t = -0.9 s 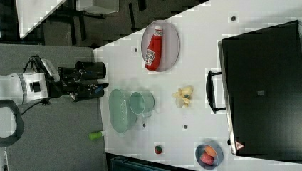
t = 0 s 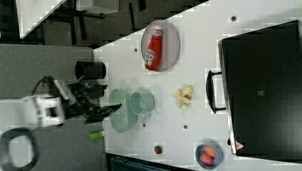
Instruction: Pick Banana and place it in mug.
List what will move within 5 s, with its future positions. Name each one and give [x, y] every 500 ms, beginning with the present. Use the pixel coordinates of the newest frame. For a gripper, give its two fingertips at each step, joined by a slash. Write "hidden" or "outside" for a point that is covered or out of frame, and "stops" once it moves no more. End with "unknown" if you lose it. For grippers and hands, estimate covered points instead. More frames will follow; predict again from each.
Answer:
yellow peeled toy banana: [183, 96] [183, 96] [183, 97] [184, 99] [178, 94] [165, 89] [124, 83] [109, 89] [102, 99] [104, 104] [121, 103]
black robot gripper: [122, 105]/[111, 105] [157, 101]/[144, 100] [181, 102]/[168, 100] [197, 107]/[186, 104] [190, 102]/[181, 100] [176, 97]/[169, 95] [138, 90]/[131, 90] [122, 96]/[116, 95] [114, 106]/[108, 104] [111, 111]/[105, 109] [117, 110]/[109, 106]

